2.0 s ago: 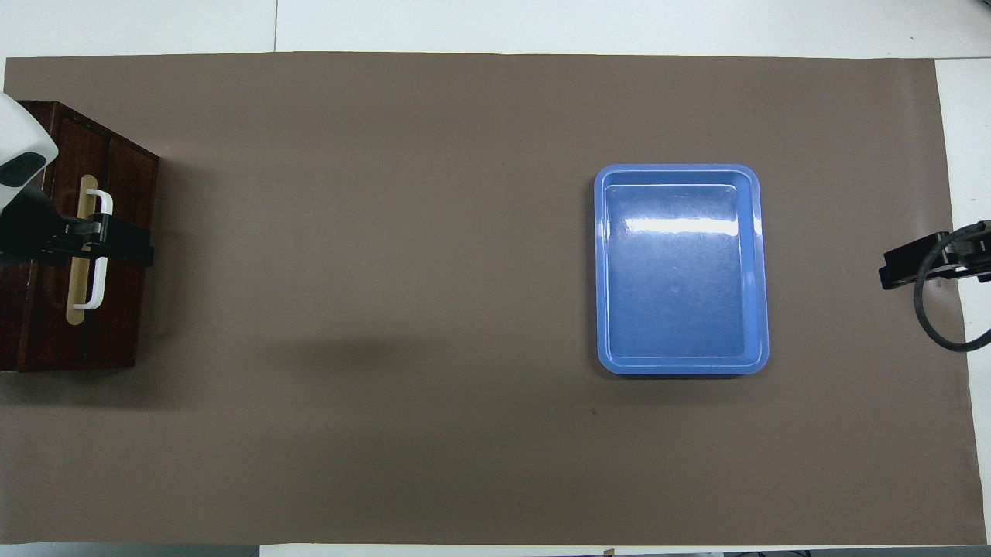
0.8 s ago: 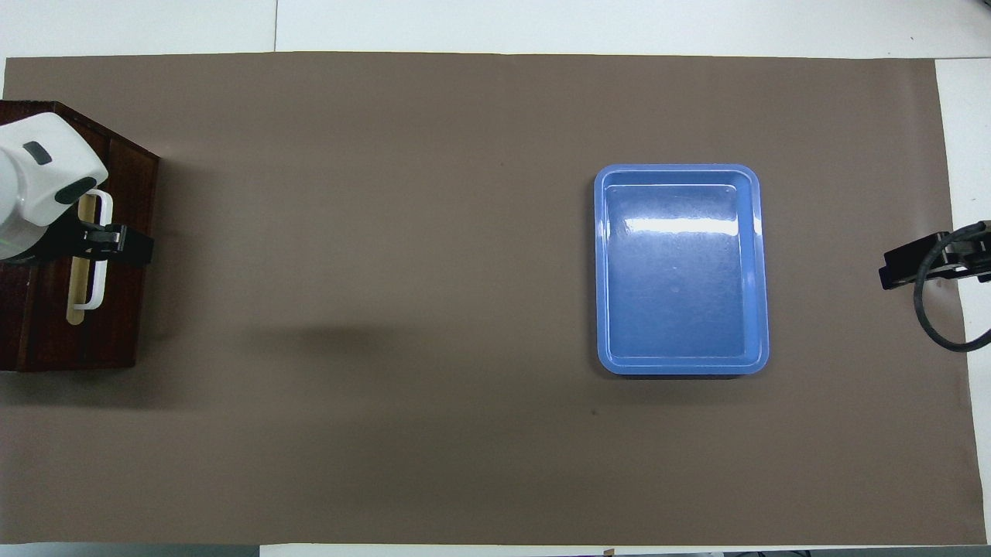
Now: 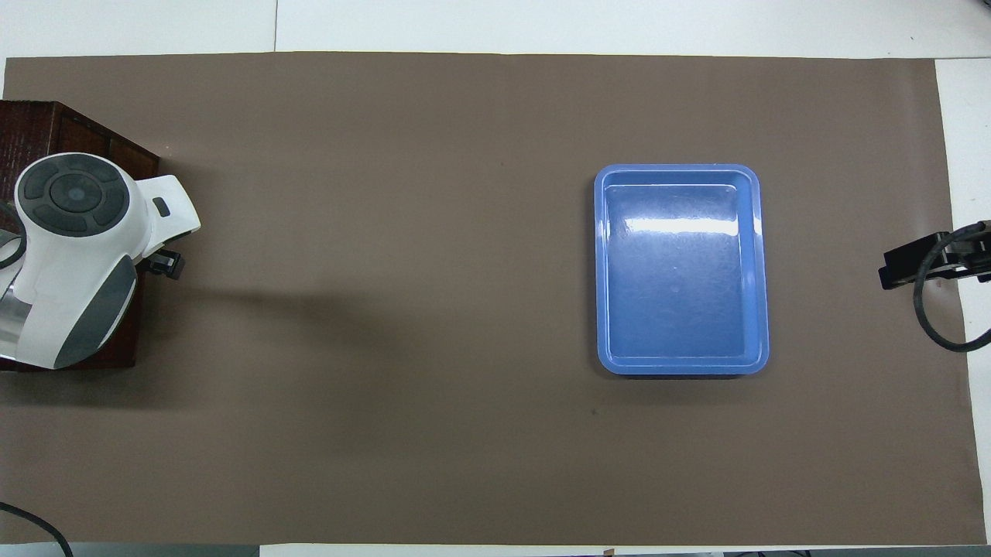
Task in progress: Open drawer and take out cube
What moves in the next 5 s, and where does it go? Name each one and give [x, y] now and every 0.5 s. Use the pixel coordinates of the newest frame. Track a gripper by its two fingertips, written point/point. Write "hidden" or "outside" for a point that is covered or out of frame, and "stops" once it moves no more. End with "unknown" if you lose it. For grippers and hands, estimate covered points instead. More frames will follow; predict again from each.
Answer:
wooden drawer with white handle: [43, 241] [43, 241] [43, 241] [44, 241] [50, 241] [67, 241] [83, 241] [95, 241] [101, 241] stops
robot's left gripper: [154, 265]/[81, 243] [157, 255]/[85, 235] [158, 252]/[86, 238] [164, 251]/[94, 236] [181, 249]/[112, 232] [209, 249]/[142, 230] [238, 252]/[174, 231] [253, 255]/[190, 233] [253, 256]/[191, 233] stops

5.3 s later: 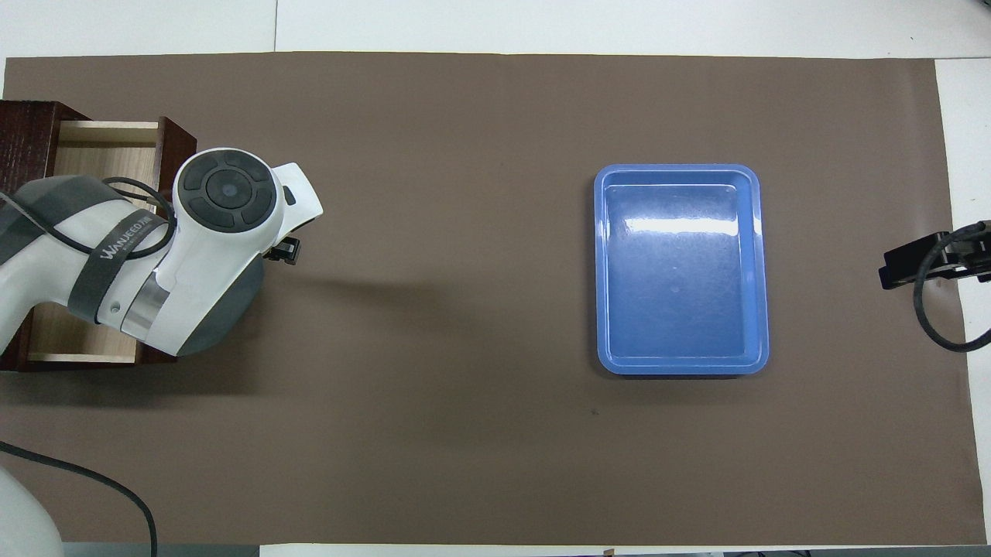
yellow cube: hidden [124, 252] [124, 252] [124, 252] [124, 252] [124, 252] [124, 252] [125, 252] [118, 245] [93, 220] [168, 207]
robot's left gripper: [273, 248]/[205, 230] [243, 199]/[166, 207] [138, 174]/[78, 223] [85, 175]/[56, 243] [95, 202]/[79, 268] [101, 209]/[89, 273] [113, 218]/[102, 281] [115, 226]/[107, 276] [120, 231]/[114, 267] [76, 196]/[70, 237] [204, 182]/[200, 223]
robot's right gripper: [978, 271]/[888, 277] [978, 271]/[889, 277] [979, 271]/[889, 277] [979, 271]/[889, 277] [979, 271]/[889, 277] [979, 271]/[889, 277] [979, 271]/[889, 277] [980, 271]/[890, 277] [988, 268]/[899, 272] [969, 273]/[883, 268] [829, 306]/[759, 266]

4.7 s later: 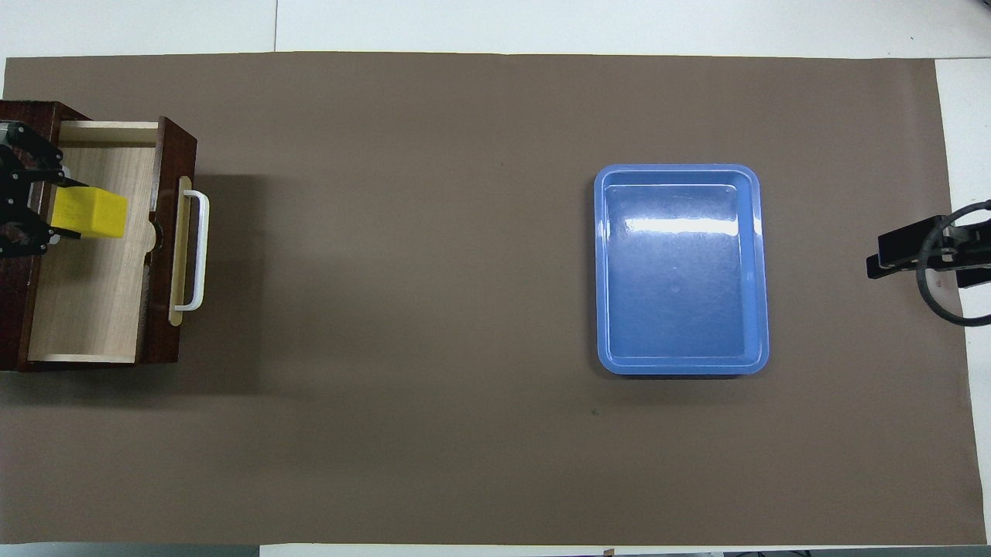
yellow cube: [90, 212] [206, 205] [322, 231] [342, 232] [350, 218] stops
robot's left gripper: [93, 183]/[86, 225] [246, 193]/[244, 234] [308, 211]/[311, 252] [330, 210]/[335, 250] [333, 197]/[338, 237] stops
robot's right gripper: [945, 279]/[862, 266] [758, 316]/[696, 264] [559, 301]/[528, 234] [459, 305]/[443, 238] [415, 276]/[406, 210] [388, 275]/[381, 207] [374, 254]/[370, 185] [364, 264]/[358, 196] [361, 259]/[356, 199] [359, 245]/[356, 203] [359, 242]/[356, 200]

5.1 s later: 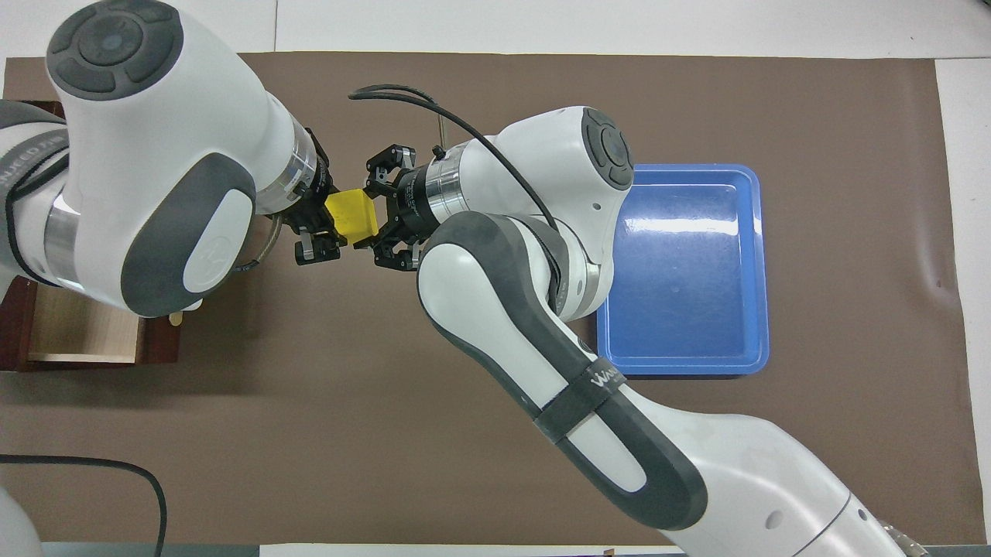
wooden drawer with white handle: [105, 241] [105, 241] [105, 241] [105, 241] [105, 241] [87, 244] [43, 241] stops
yellow cube: [352, 215] [360, 205] [369, 195] [482, 139] [609, 144] [638, 193] [639, 220] [639, 230] stops
robot's left gripper: [332, 198]/[337, 238] [330, 183]/[337, 244] [326, 179]/[333, 249] [282, 192]/[283, 257] [194, 207]/[187, 270] [129, 212]/[117, 275] [65, 215]/[52, 279] [65, 215]/[50, 279] [81, 204]/[53, 271] [137, 220]/[74, 268] [124, 206]/[49, 235]
robot's right gripper: [359, 242]/[356, 200] [354, 243]/[350, 201] [368, 228]/[365, 186] [502, 162]/[504, 122] [619, 182]/[619, 148] [634, 226]/[630, 194] [637, 241]/[633, 210] [636, 250]/[633, 219] [635, 252]/[632, 218] [637, 257]/[632, 209] [650, 238]/[644, 183]

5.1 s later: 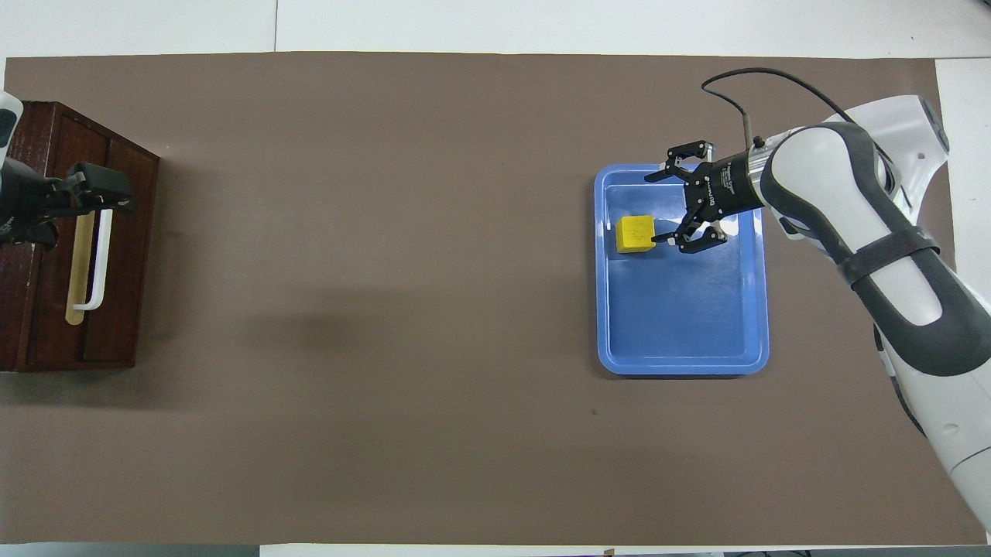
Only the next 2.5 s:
robot's left gripper: [125, 203]/[50, 232] [151, 230]/[72, 247] [154, 246]/[75, 258] [156, 254]/[78, 259] [160, 261]/[82, 260] [147, 261]/[69, 261]
robot's right gripper: [654, 235]/[647, 179] [751, 237]/[716, 176] [910, 233]/[827, 222] [959, 231]/[873, 243] [964, 251]/[882, 259] [974, 256]/[888, 262]

